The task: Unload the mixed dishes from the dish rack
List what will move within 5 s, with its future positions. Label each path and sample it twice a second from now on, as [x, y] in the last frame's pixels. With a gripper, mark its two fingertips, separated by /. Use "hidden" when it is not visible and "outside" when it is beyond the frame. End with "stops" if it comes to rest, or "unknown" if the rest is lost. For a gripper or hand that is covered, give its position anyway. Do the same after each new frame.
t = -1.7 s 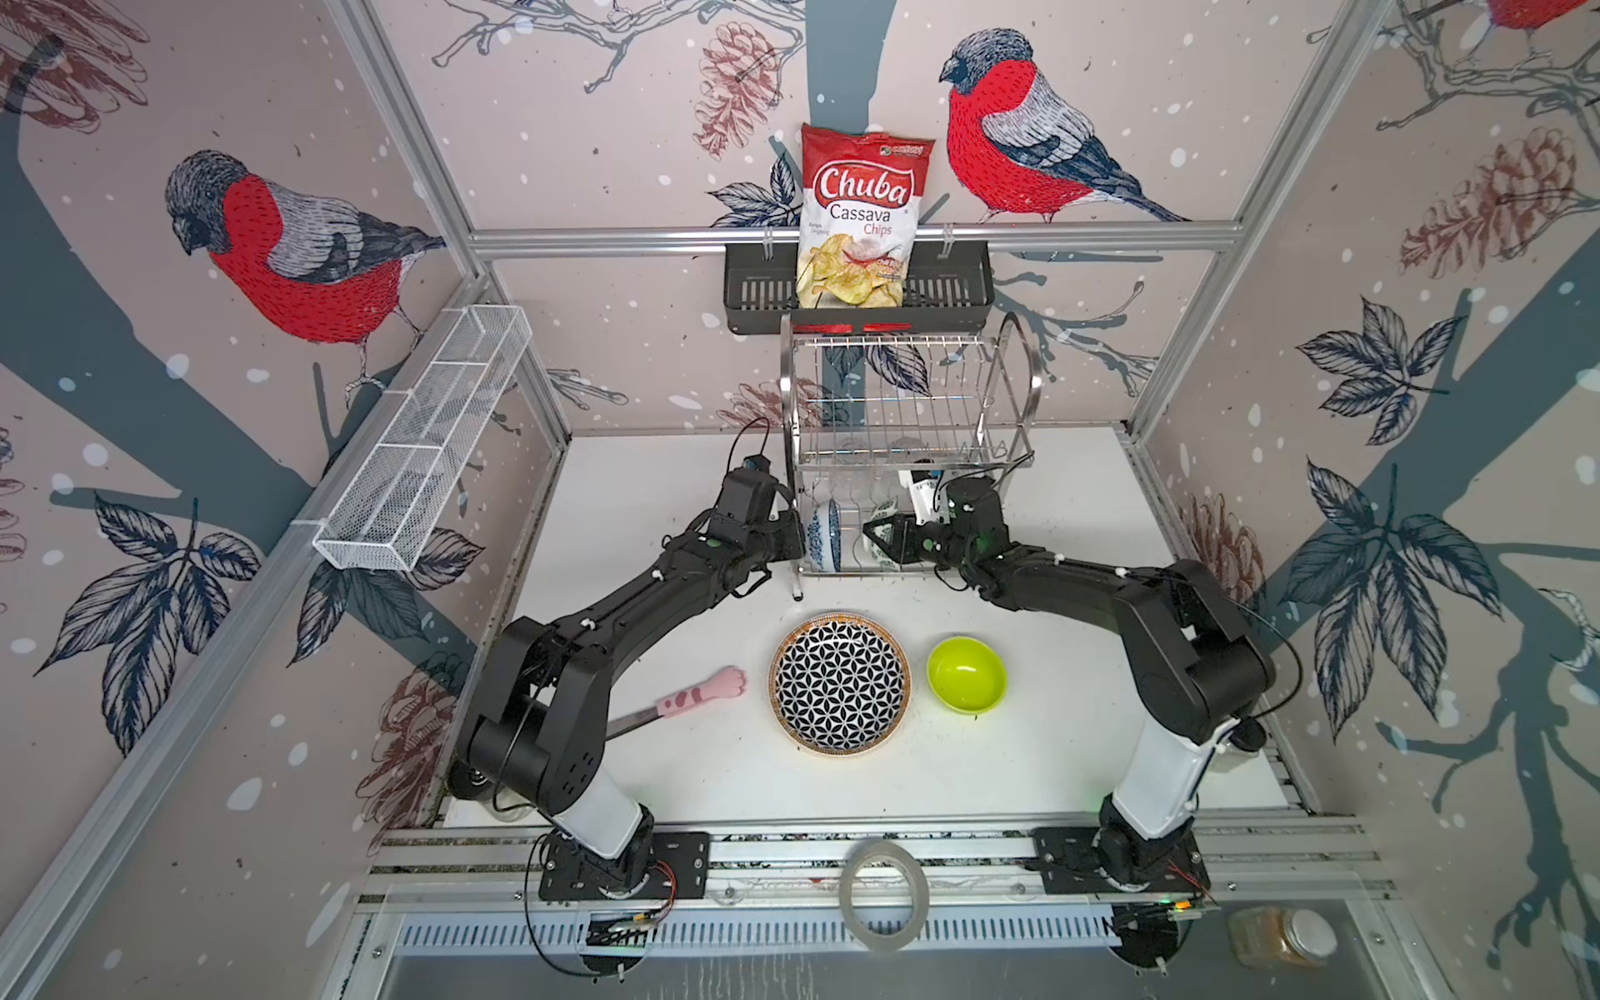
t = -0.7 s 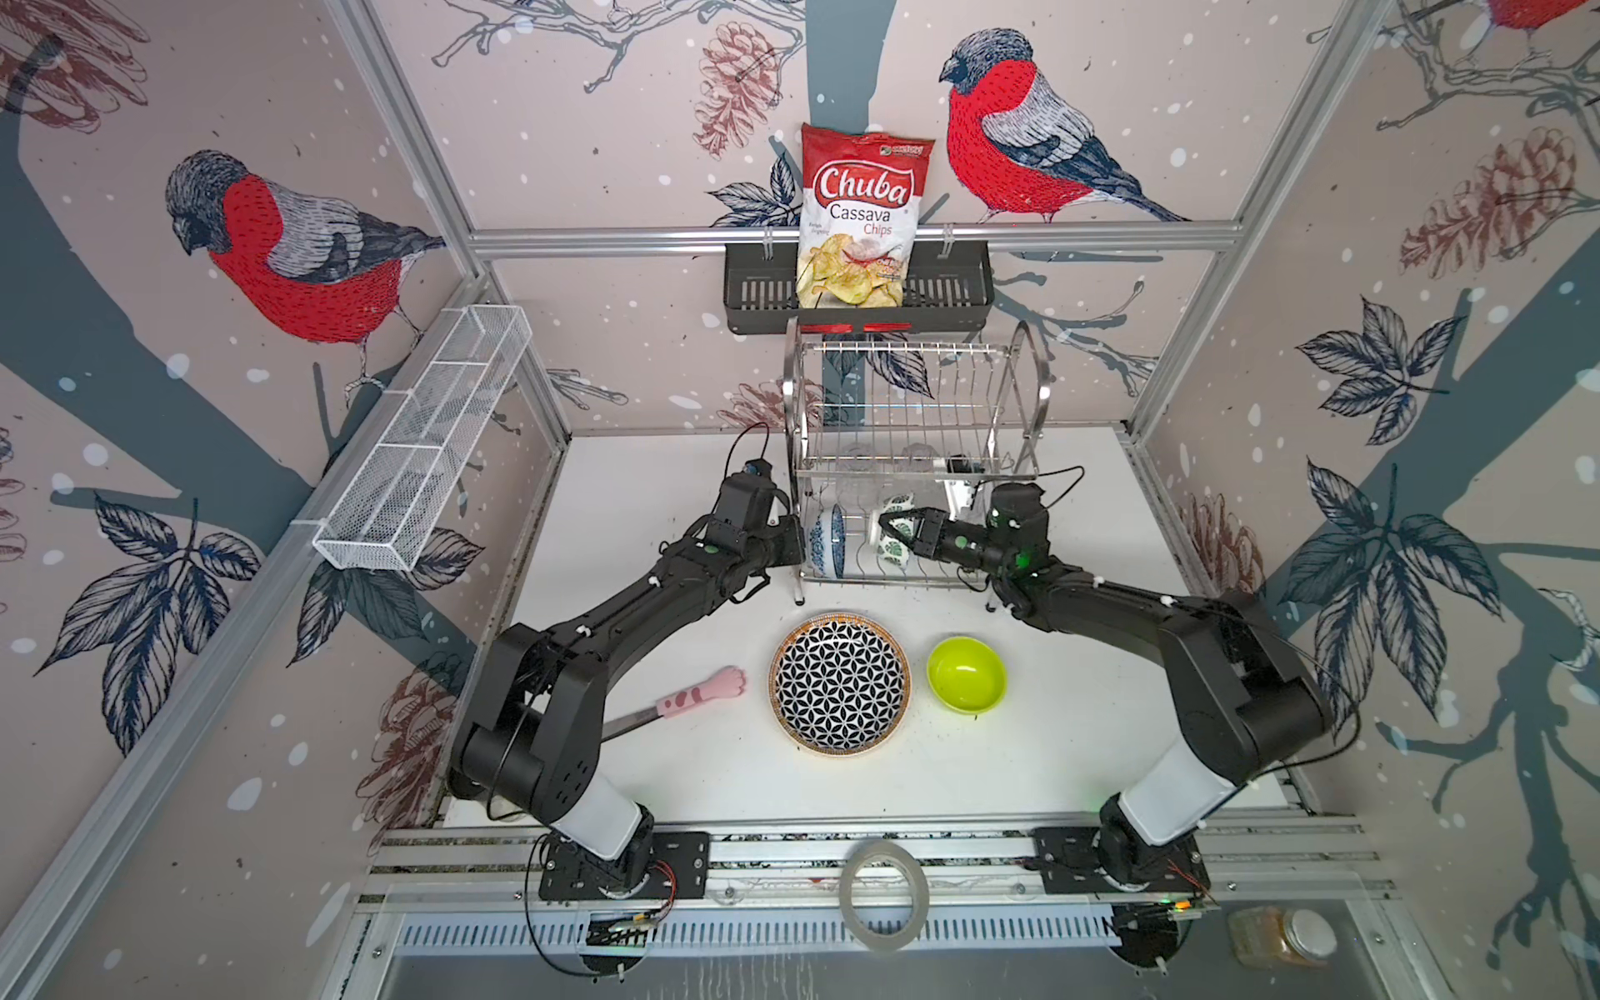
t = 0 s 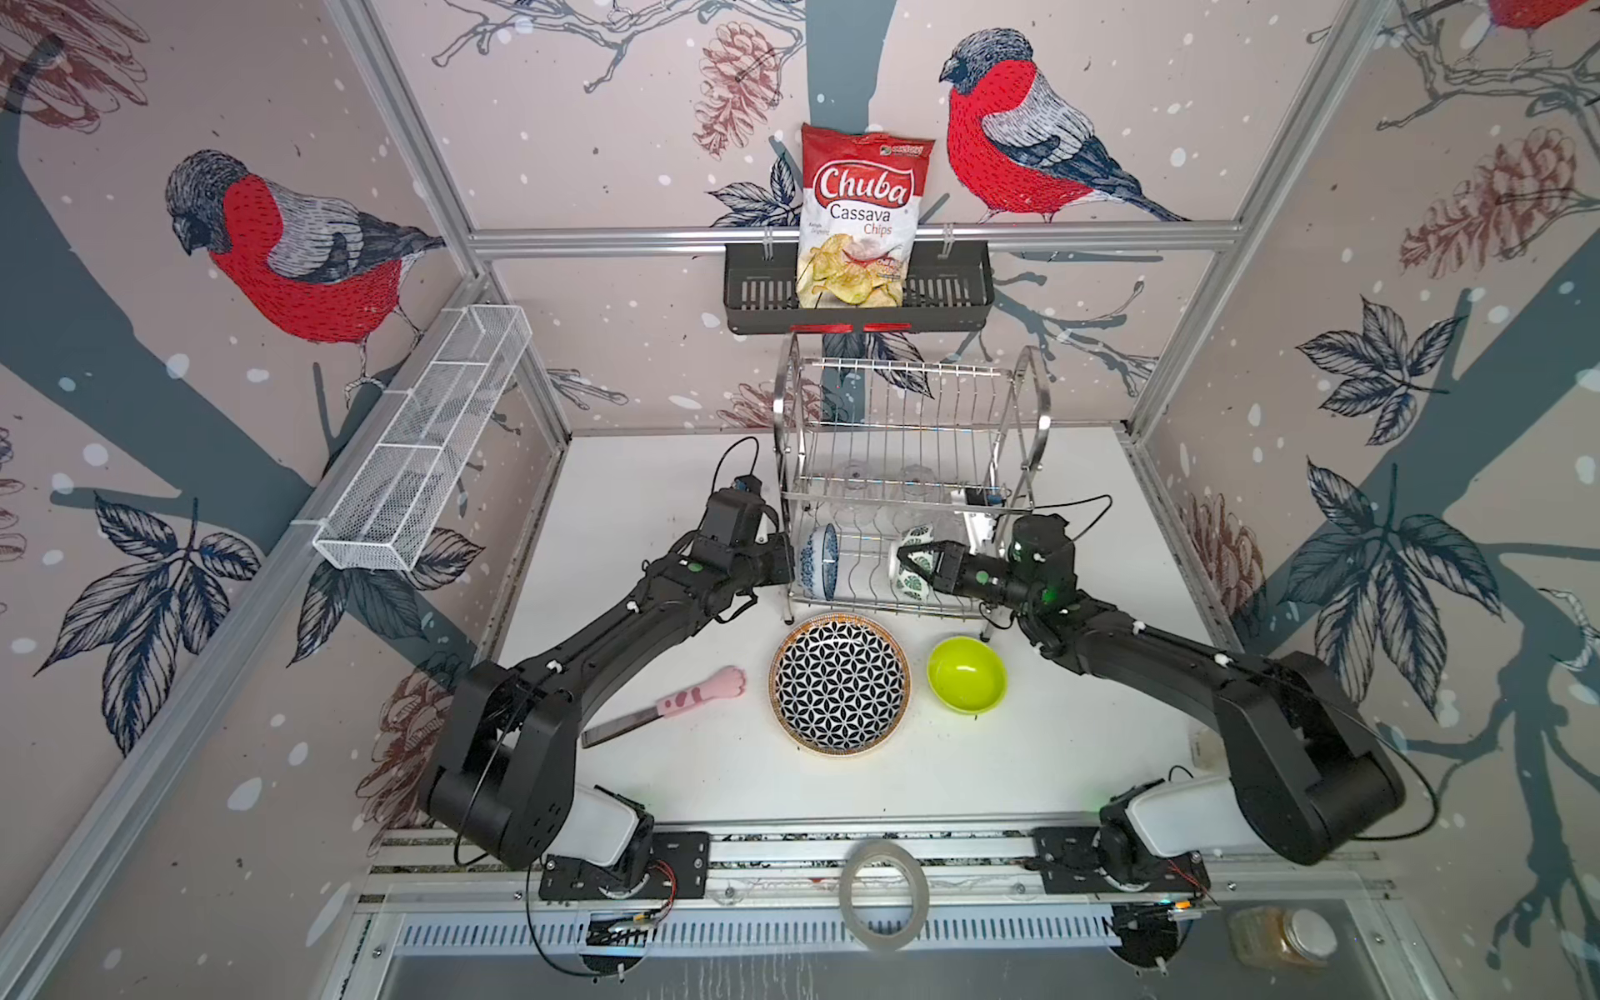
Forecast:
green leaf-patterned bowl: [912, 565] [900, 560] [893, 559] [914, 591] [940, 618] [906, 655] [881, 668] [887, 652] [904, 634] stops
robot's left gripper: [782, 552]/[791, 551] [789, 540]/[798, 538] [793, 536]/[801, 534] [787, 541]/[799, 538] [765, 541]/[791, 534] [755, 562]/[800, 552] [808, 583]/[864, 583] [832, 606]/[882, 611] [843, 614]/[893, 619] [883, 608]/[897, 610] [873, 615]/[877, 616]
robot's right gripper: [900, 552]/[902, 552] [899, 527]/[901, 528] [873, 553]/[874, 553] [901, 587]/[904, 586] [920, 622]/[923, 620] [881, 661]/[885, 657] [849, 718]/[852, 711] [856, 704]/[859, 697] [877, 675]/[881, 669] stops

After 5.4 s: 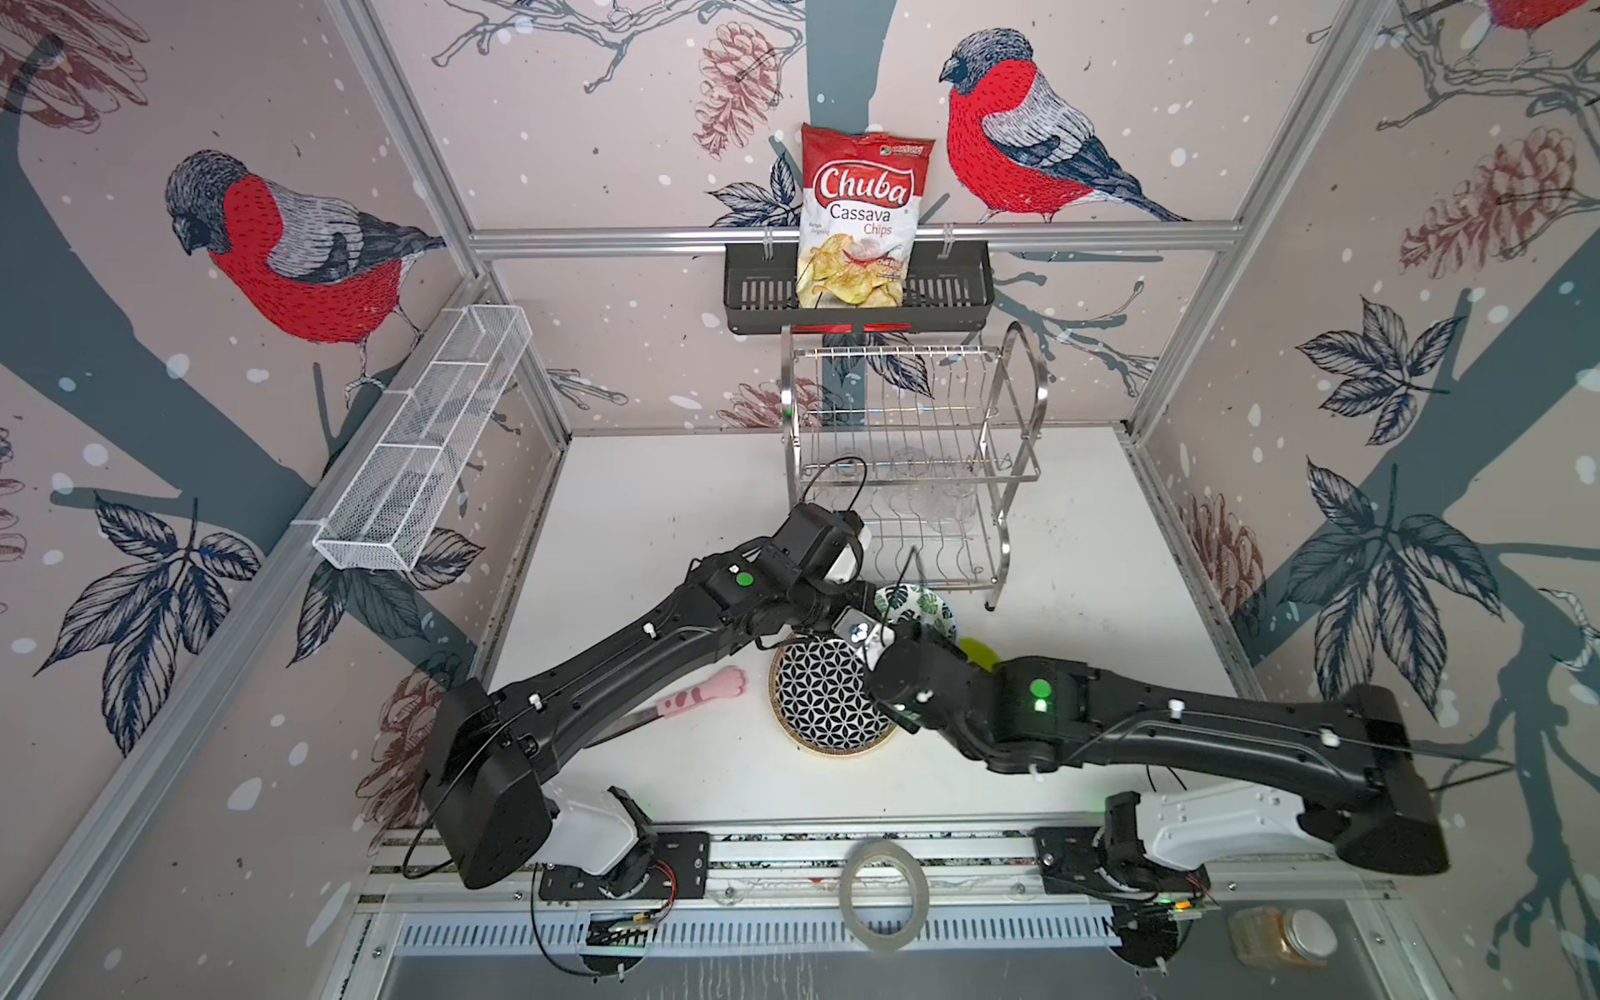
green leaf-patterned bowl: [912, 627] [900, 632] [894, 630] [886, 629] [887, 638] [913, 650] [965, 657] stops
robot's left gripper: [875, 618]/[879, 619] [870, 624]/[874, 624] [858, 612]/[863, 613] [853, 613]/[857, 614] [844, 615]/[854, 617] [830, 588]/[866, 594] [814, 583]/[854, 588] [811, 584]/[851, 589] [810, 582]/[850, 587] [804, 579]/[845, 583] [744, 576]/[794, 574]
robot's right gripper: [868, 662]/[893, 628] [910, 603]/[946, 575] [920, 601]/[948, 591] [899, 618]/[914, 613] [901, 619]/[905, 618] [946, 636]/[950, 636] [994, 653]/[999, 653] [994, 659]/[999, 659] [990, 660]/[998, 661] [991, 630]/[1016, 635] [927, 588]/[958, 585]

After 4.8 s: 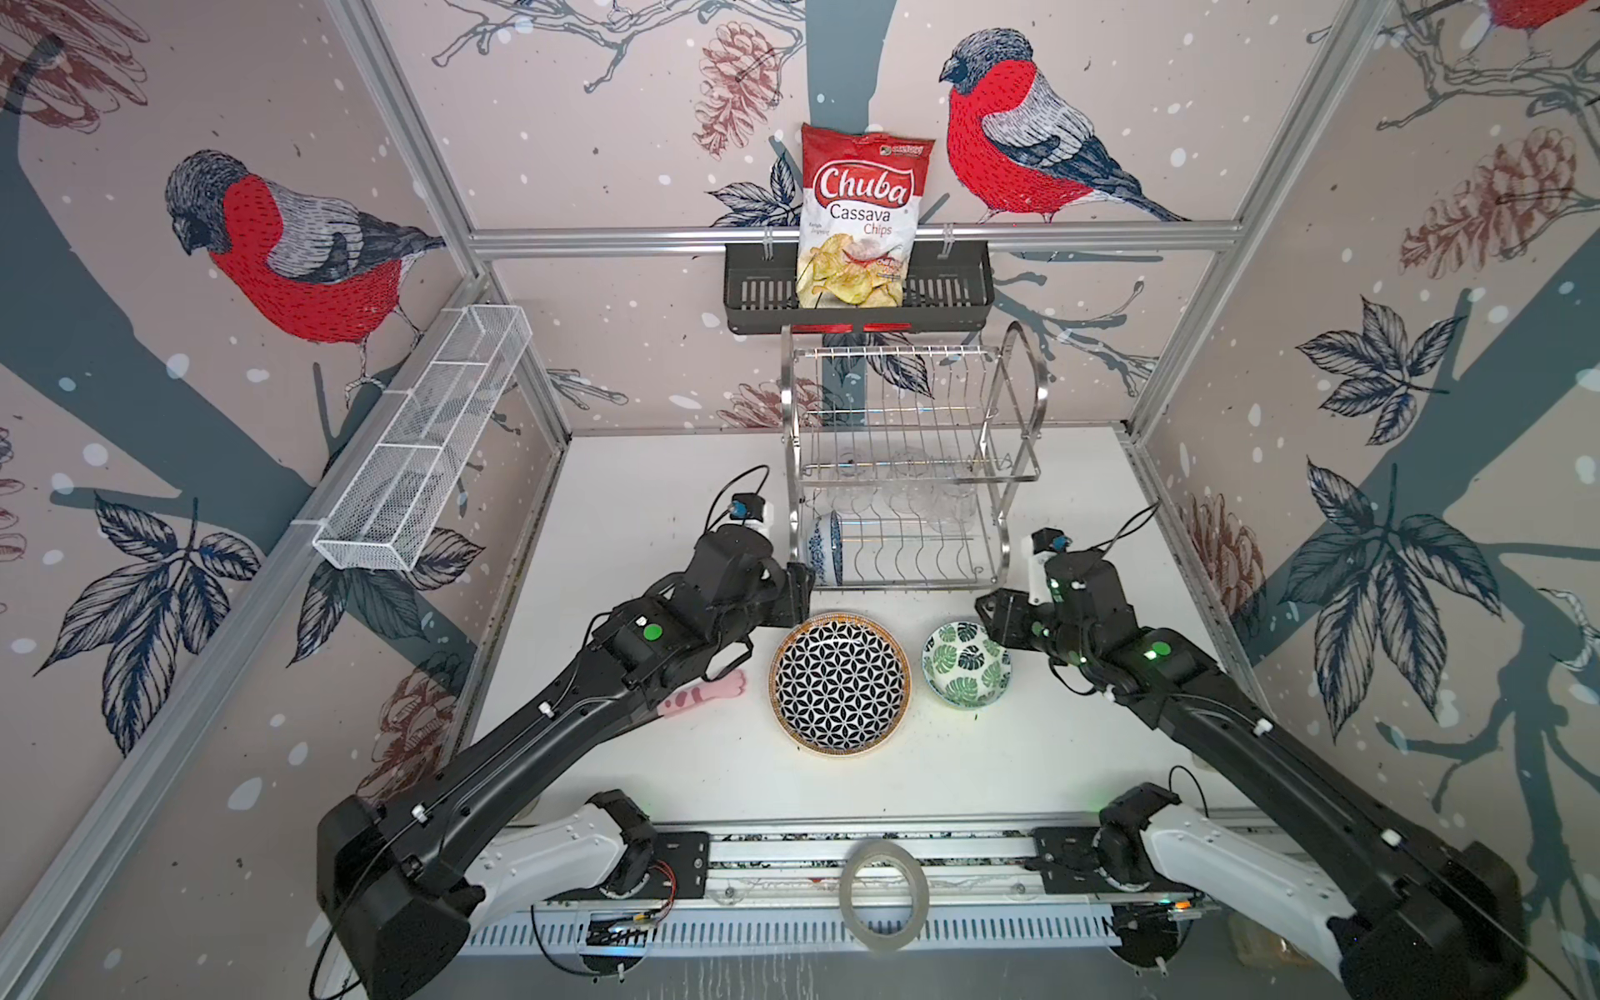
blue and white floral bowl: [825, 547] [825, 547] [825, 547] [823, 542] [826, 542] [830, 543] [832, 543] [832, 540] [832, 537] [852, 560] [920, 607]
two-tier metal dish rack: [908, 465] [908, 465] [908, 465] [903, 462] [910, 462] [918, 468] [919, 470] [918, 470] [917, 470] [915, 472] [925, 492]
robot's left gripper: [769, 573]/[812, 574] [752, 563]/[795, 558] [775, 544]/[809, 540] [785, 539]/[811, 535] [794, 538]/[807, 537] [795, 538]/[806, 536] [799, 542]/[809, 541] [796, 538]/[806, 536] [796, 537]/[805, 535] [793, 540]/[802, 538] [770, 551]/[803, 544]
robot's right gripper: [975, 603]/[1005, 607] [874, 558]/[902, 550] [826, 543]/[849, 533] [815, 542]/[831, 537] [812, 545]/[820, 544] [816, 542]/[818, 542] [828, 539]/[829, 540] [828, 513]/[829, 514] [831, 526]/[831, 527] [848, 556]/[848, 556] [904, 605]/[906, 605]

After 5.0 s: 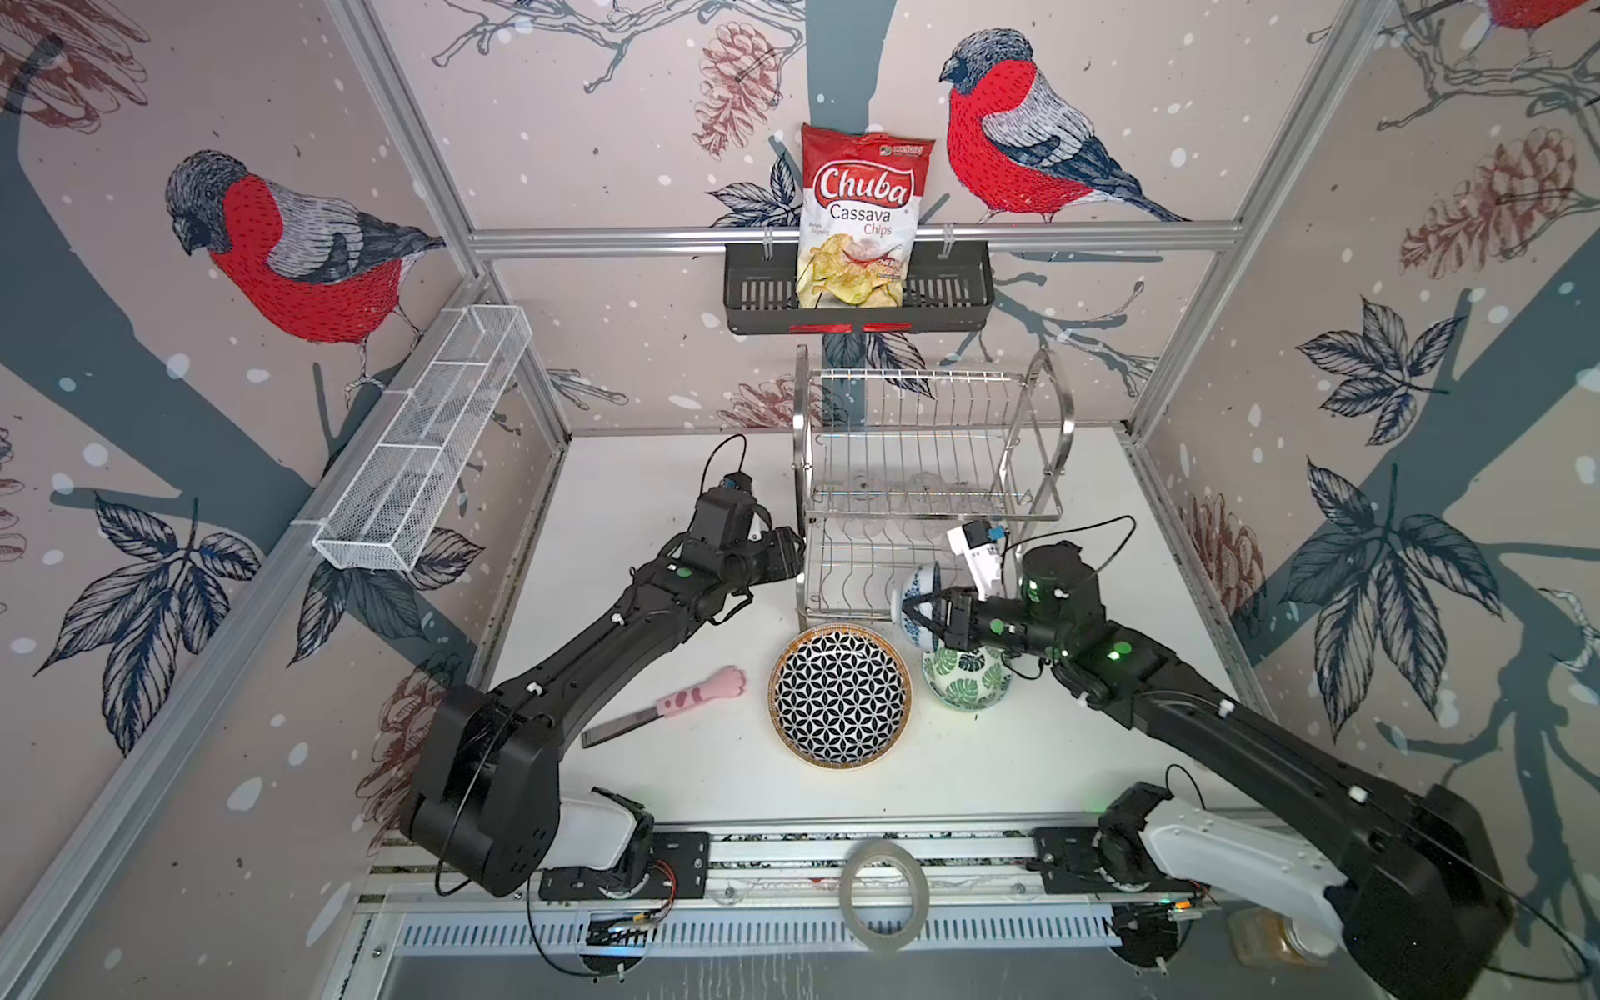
blue and white floral bowl: [920, 607] [937, 620] [881, 657] [854, 680] [857, 673] [877, 667] [891, 666] [888, 663] [886, 661] [879, 666] [922, 664]
robot's left gripper: [770, 551]/[803, 544] [761, 553]/[797, 546] [745, 558]/[789, 550] [784, 585]/[836, 584] [783, 637]/[835, 641] [839, 665]/[861, 670] [857, 657]/[862, 658] [858, 652]/[863, 653] [858, 647]/[863, 649] [843, 646]/[849, 648] [800, 604]/[852, 614]
robot's right gripper: [904, 605]/[906, 605] [913, 624]/[916, 624] [862, 664]/[866, 661] [820, 744]/[823, 738] [833, 729]/[835, 723] [846, 717]/[848, 710] [853, 719]/[862, 695] [879, 669]/[906, 633] [893, 636]/[916, 621] [890, 645]/[895, 642] [943, 651]/[949, 650]

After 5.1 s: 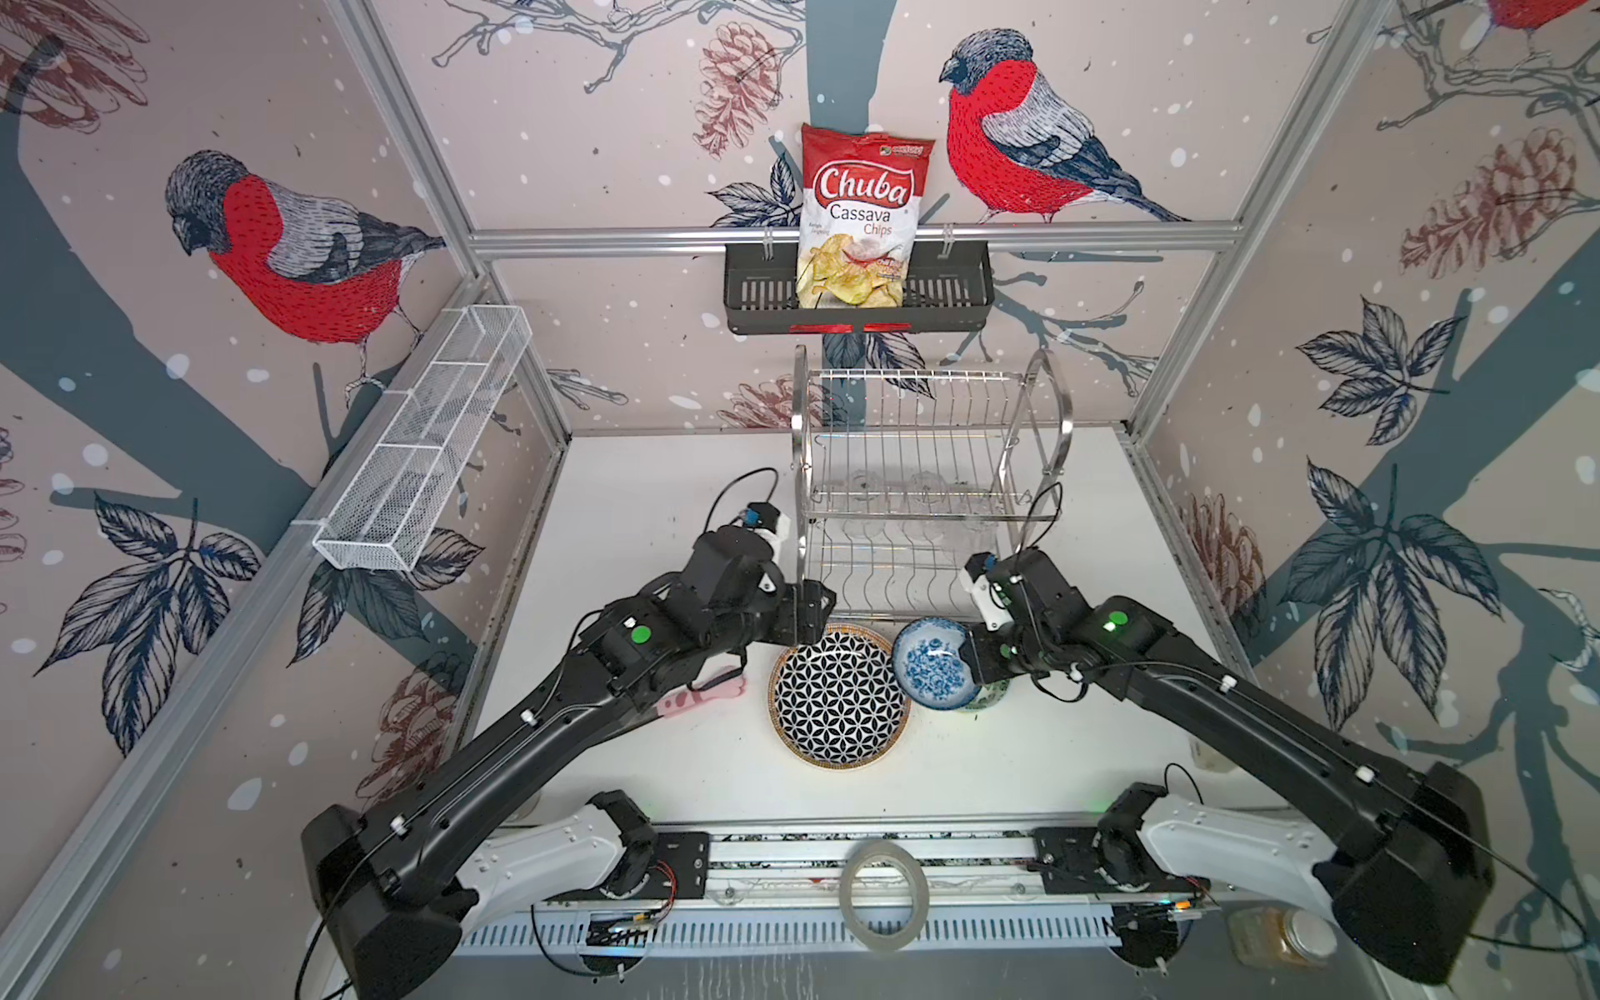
robot's left gripper: [781, 593]/[834, 599] [775, 595]/[829, 598] [776, 595]/[830, 599] [777, 595]/[831, 599] [777, 596]/[831, 600] [775, 597]/[830, 600] [767, 584]/[824, 587] [736, 588]/[799, 587] [753, 572]/[810, 567] [764, 548]/[813, 540] [789, 519]/[825, 513]
robot's right gripper: [960, 654]/[965, 653] [991, 658]/[996, 657] [991, 660]/[996, 660] [983, 663]/[994, 663] [977, 652]/[1001, 651] [980, 638]/[1009, 638] [981, 615]/[1014, 615] [985, 599]/[1019, 603] [1004, 579]/[1035, 585] [1011, 555]/[1039, 562] [1009, 534]/[1024, 538]

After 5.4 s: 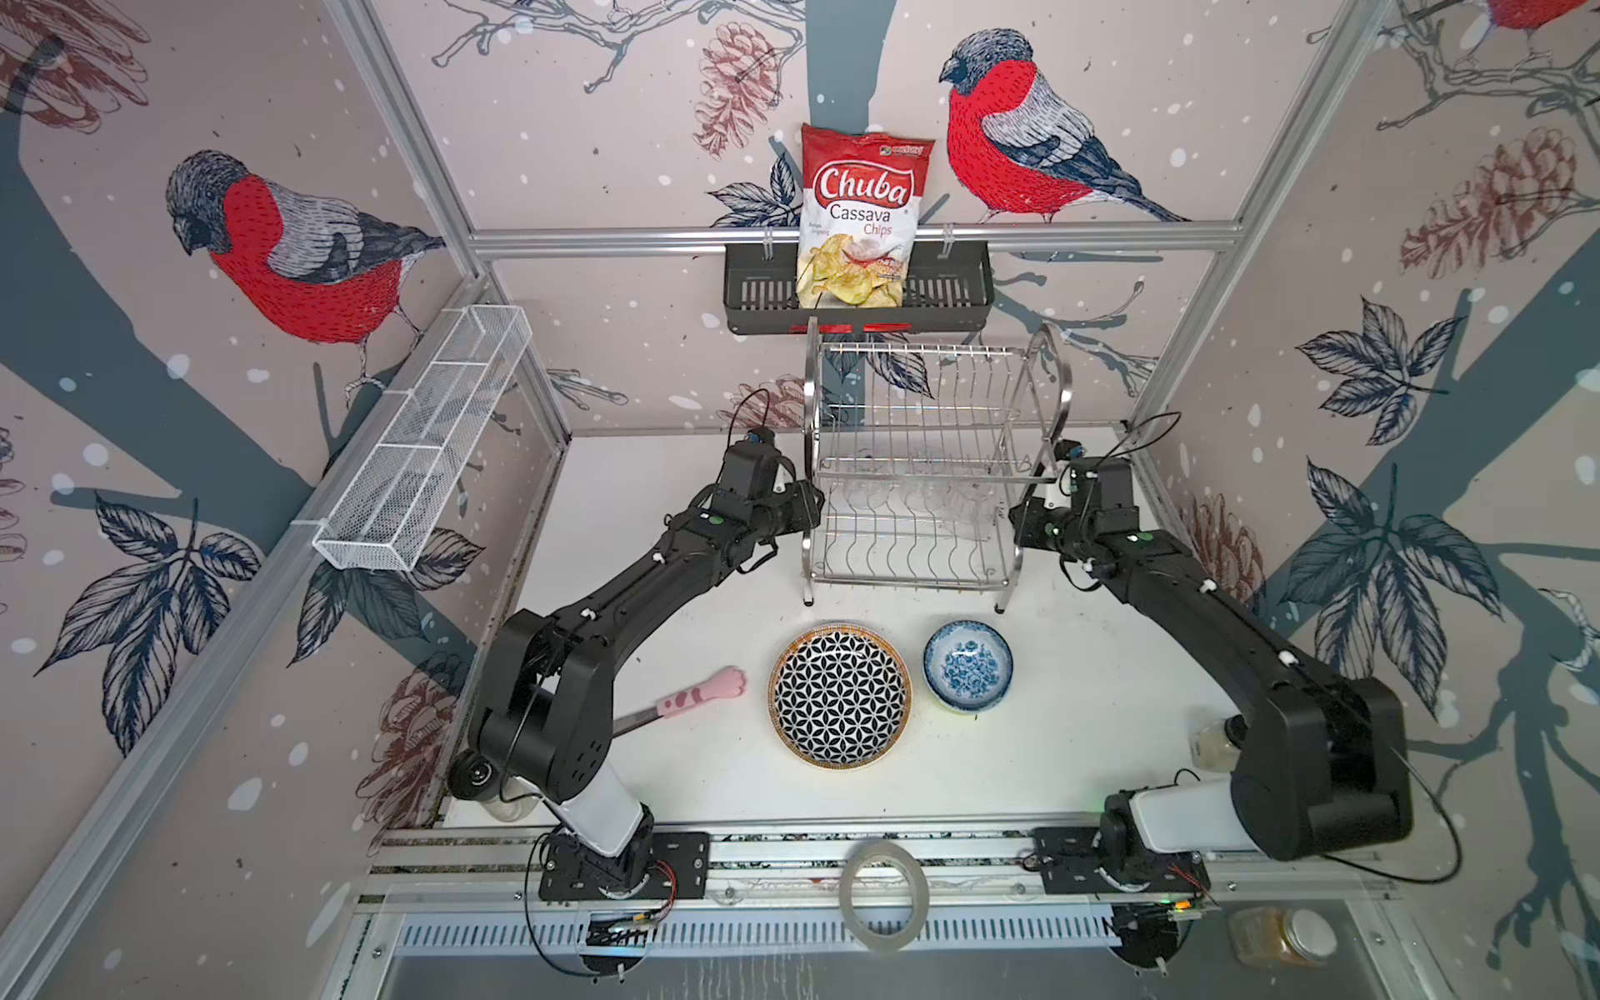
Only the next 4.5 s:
robot's left gripper: [794, 502]/[822, 496] [797, 490]/[824, 483] [780, 492]/[818, 483] [755, 503]/[808, 490] [761, 512]/[810, 500] [779, 519]/[816, 511] stops
robot's right gripper: [1011, 512]/[1021, 514] [1002, 495]/[1020, 499] [1010, 500]/[1046, 510] [937, 524]/[996, 522] [916, 509]/[974, 512] [939, 488]/[995, 500] [933, 481]/[986, 493] [900, 490]/[953, 497] [909, 476]/[957, 482] [895, 460]/[942, 463]

